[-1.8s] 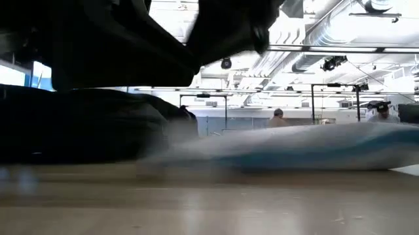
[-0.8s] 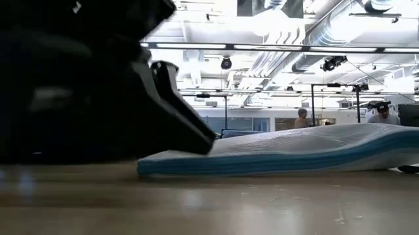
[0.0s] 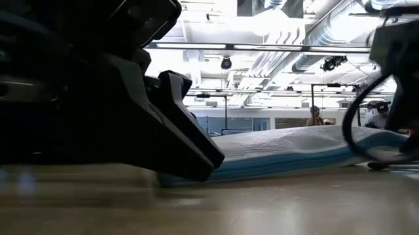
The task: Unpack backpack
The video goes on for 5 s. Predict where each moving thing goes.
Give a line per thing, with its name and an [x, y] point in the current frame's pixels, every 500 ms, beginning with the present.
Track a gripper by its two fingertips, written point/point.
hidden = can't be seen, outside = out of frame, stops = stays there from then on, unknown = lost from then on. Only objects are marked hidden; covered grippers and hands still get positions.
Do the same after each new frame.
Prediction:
white mesh pouch with blue zipper: [291, 152] [275, 148] [329, 138] [321, 149] [322, 147] [327, 136] [332, 125] [332, 111] [329, 104] [327, 96] [327, 91]
flat black device: hidden hidden [359, 159] [354, 160] [354, 159] [358, 152] [362, 145] [365, 135] [365, 130] [363, 124] [362, 121]
robot's left gripper: [223, 143]/[215, 149] [213, 166]/[209, 173] [201, 88]/[205, 93] [172, 106]/[165, 106] [181, 161]/[169, 166] [229, 167]/[224, 170] [239, 160]/[236, 163] [250, 64]/[251, 53] [261, 47]/[266, 38] [258, 66]/[260, 56] [249, 77]/[250, 72]
robot's right gripper: [400, 151]/[386, 132] [391, 170]/[390, 169] [370, 126]/[363, 127] [239, 25]/[225, 47] outside/[309, 99] [252, 169]/[245, 124] [272, 141]/[272, 140] [306, 75]/[306, 75] [297, 61]/[297, 61] [292, 65]/[292, 65] [287, 34]/[287, 34]

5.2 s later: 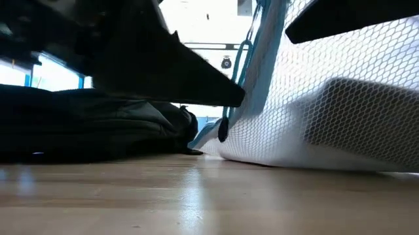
white mesh pouch with blue zipper: [326, 90] [325, 90] [324, 91] [324, 91] [324, 91] [330, 110] [333, 143] [318, 148] [312, 147] [312, 151] [314, 157]
flat black device: [361, 121] [361, 122] [360, 123] [360, 124] [360, 125] [378, 133] [403, 142] [399, 142] [396, 148] [389, 152] [380, 155]
robot's left gripper: [241, 81]/[241, 76] [232, 136]/[231, 134] [245, 148]/[246, 149] [259, 113]/[261, 108] [265, 109]/[269, 102] [249, 134]/[250, 133] [153, 151]/[153, 151] [62, 158]/[62, 158] outside [218, 95]/[213, 117] [224, 111]/[212, 140]
robot's right gripper: [289, 38]/[289, 38] [289, 39]/[289, 39] [287, 42]/[287, 42] [288, 44]/[288, 44] [287, 43]/[287, 43] [296, 55]/[296, 55] outside outside outside outside outside

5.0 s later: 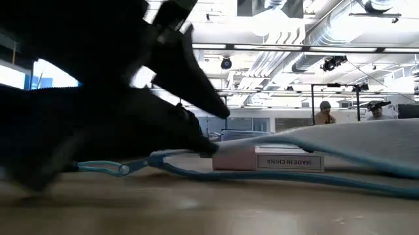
white mesh pouch with blue zipper: [314, 157] [312, 147] [316, 146] [318, 142] [313, 138] [321, 146] [323, 142] [326, 136] [329, 131] [332, 127] [334, 123]
pink wall charger: [233, 158] [232, 157] [237, 154] [240, 154] [253, 156] [267, 159] [266, 159] [265, 158] [266, 158] stops
small white box: [289, 161] [283, 160] [281, 158] [284, 157] [303, 161] [318, 162] [315, 161] [313, 161] stops
flat black device: [380, 155] [366, 153] [365, 153] [365, 153] [373, 152] [373, 150] [371, 151] stops
clear plastic bag with green contents: hidden [356, 134] [349, 134] [349, 134] [361, 133] [357, 133] [358, 132] [359, 131] [360, 131] [361, 130] [363, 129]
small purple packet: hidden [402, 134] [388, 133] [386, 133] [405, 135] [401, 134] stops
robot's left gripper: [224, 111]/[212, 140] [226, 112]/[223, 133] [231, 111]/[231, 114] [233, 114]/[233, 114] [270, 6]/[270, 6] [310, 27]/[312, 28] [301, 78]/[306, 102] [298, 78]/[299, 79] [339, 6]/[339, 6] [336, 57]/[339, 63] [288, 86]/[297, 105]
robot's right gripper: outside outside [418, 105]/[361, 85] outside/[403, 97] outside outside outside outside [403, 117]/[387, 88] outside/[408, 99] outside/[415, 99]

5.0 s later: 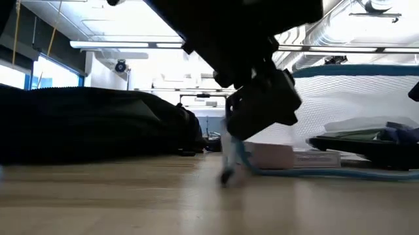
white mesh pouch with blue zipper: [334, 123] [326, 132] [318, 138] [323, 125] [325, 114] [312, 115] [299, 119] [274, 125] [250, 128] [232, 130] [245, 129]
pink wall charger: [268, 156] [261, 155] [261, 155] [269, 155] [280, 156] [296, 165] [289, 167] [295, 166] [286, 166] [247, 169] [229, 164]
small white box: [312, 160] [308, 159] [308, 159] [316, 161] [323, 164] [325, 168] [296, 167] [221, 167] [208, 169] [186, 166] [182, 162]
flat black device: [370, 151] [368, 151] [368, 151] [369, 151] [368, 151] [358, 152] [350, 152] hidden hidden [308, 145] [311, 151]
clear plastic bag with green contents: [363, 129] [357, 131] [357, 133] [360, 130] [361, 127] [350, 125] [337, 125] hidden hidden hidden [252, 124]
small purple packet: [401, 134] [397, 133] [398, 134] [401, 133] [400, 132] [388, 131] [376, 131] hidden hidden [324, 131] hidden
robot's left gripper: [288, 86]/[297, 105] [281, 81]/[290, 99] [289, 110]/[289, 111] [292, 36]/[292, 36] [311, 34]/[311, 34] [328, 14]/[328, 14] [325, 17]/[325, 17] [326, 15]/[326, 15] [319, 20]/[319, 20] [261, 57]/[261, 57] [261, 59]/[261, 59]
robot's right gripper: outside/[415, 99] outside outside outside outside outside [415, 132]/[404, 117] [338, 136]/[343, 122] [296, 136]/[299, 130] [349, 110]/[349, 110] outside

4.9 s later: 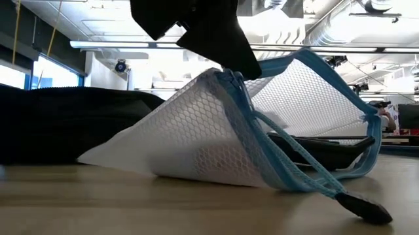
white mesh pouch with blue zipper: [245, 129] [245, 130] [245, 132] [244, 131] [244, 131] [242, 131] [239, 129] [236, 129] [236, 131] stops
pink wall charger: [229, 164] [228, 164] [226, 164] [229, 163] [229, 163] [228, 164] [249, 161] [246, 163] stops
clear plastic bag with green contents: [252, 124] [250, 124] [248, 123] [244, 123] [244, 123] [242, 124] [295, 95] [409, 173] [407, 176] [400, 178] [365, 115]
robot's left gripper: [260, 59]/[260, 59] [261, 63]/[261, 63] [261, 65]/[261, 65] [247, 65]/[247, 65] [247, 63]/[247, 63] [245, 63]/[245, 63] [238, 59]/[238, 59] [226, 62]/[226, 62] [215, 70]/[215, 70] [213, 79]/[213, 79] [214, 79]/[214, 79]
robot's right gripper: outside [324, 97]/[324, 97] [290, 130]/[296, 128] [308, 56]/[307, 64] [272, 121]/[264, 102] [227, 143]/[224, 126] [316, 68]/[316, 68] [317, 36]/[317, 36] [390, 74]/[381, 78] outside outside

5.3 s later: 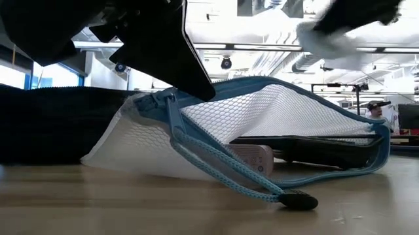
white mesh pouch with blue zipper: [236, 134] [236, 135] [236, 136] [235, 135] [233, 134] [231, 137] [231, 137] [235, 129] [229, 132] [218, 146] [209, 160]
flat black device: [306, 151] [306, 151] [306, 151] [306, 151] [305, 151] [296, 143] [287, 125] [329, 56] [315, 48] [303, 44] [308, 27]
robot's left gripper: [215, 78]/[215, 78] [216, 84]/[216, 84] [214, 84]/[214, 84] [215, 81]/[215, 81] [215, 82]/[215, 82] [215, 82]/[215, 82] [215, 81]/[215, 81] [211, 77]/[211, 77] [210, 77]/[210, 77] [204, 81]/[204, 81] [186, 105]/[186, 105]
robot's right gripper: [309, 43]/[310, 45] [260, 90]/[267, 87] [261, 78]/[270, 72] [383, 148]/[343, 116] [283, 169]/[276, 138] [285, 173]/[283, 150] [297, 118]/[297, 115] outside/[418, 8] [320, 35]/[320, 33] [406, 29]/[401, 29] [311, 55]/[312, 54]

